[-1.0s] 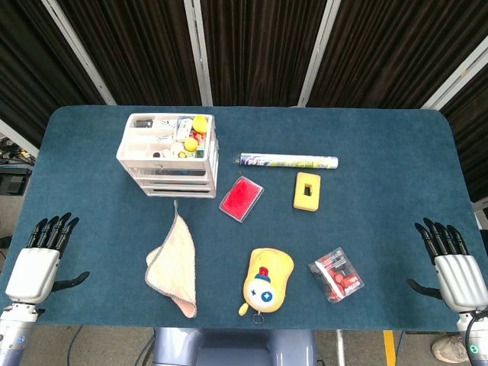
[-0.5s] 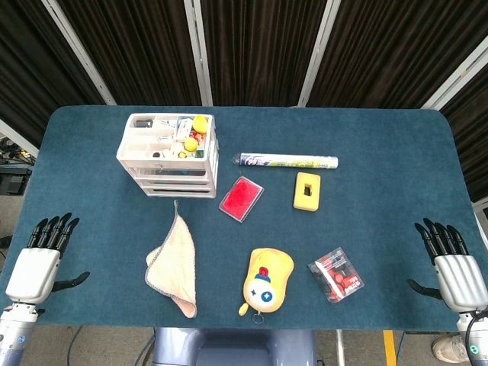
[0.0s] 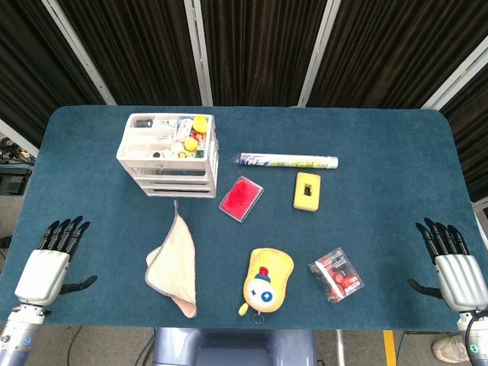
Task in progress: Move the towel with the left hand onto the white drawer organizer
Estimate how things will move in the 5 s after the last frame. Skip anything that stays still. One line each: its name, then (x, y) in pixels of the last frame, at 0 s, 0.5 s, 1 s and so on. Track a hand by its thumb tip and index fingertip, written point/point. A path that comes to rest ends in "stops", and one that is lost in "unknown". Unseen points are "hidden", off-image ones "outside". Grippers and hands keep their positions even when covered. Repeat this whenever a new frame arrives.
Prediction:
pale pink towel: (174, 266) (174, 266) (174, 266) (174, 266) (174, 268) (174, 269) (174, 245) (169, 216) (169, 209) stops
left robot hand: (97, 277)/(89, 222) (130, 286)/(135, 233) (156, 291)/(165, 240) (168, 293)/(178, 247) (170, 287)/(177, 254) (171, 271)/(175, 259) (174, 250)/(177, 244) (170, 226)/(173, 226) (169, 219)/(172, 220) stops

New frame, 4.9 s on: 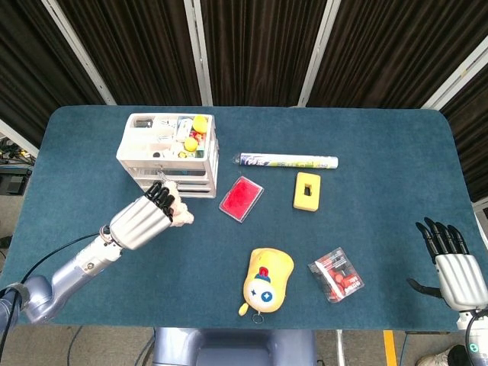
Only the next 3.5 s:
pale pink towel: (170, 207) (171, 205) (170, 205) (172, 207) (164, 207) (165, 219) stops
left robot hand: (169, 217)/(172, 218) (171, 216)/(174, 217) (170, 216)/(173, 217) (174, 217)/(177, 218) (176, 216)/(191, 183) (165, 238)/(191, 207) (133, 257)/(159, 219) (85, 268)/(82, 215)

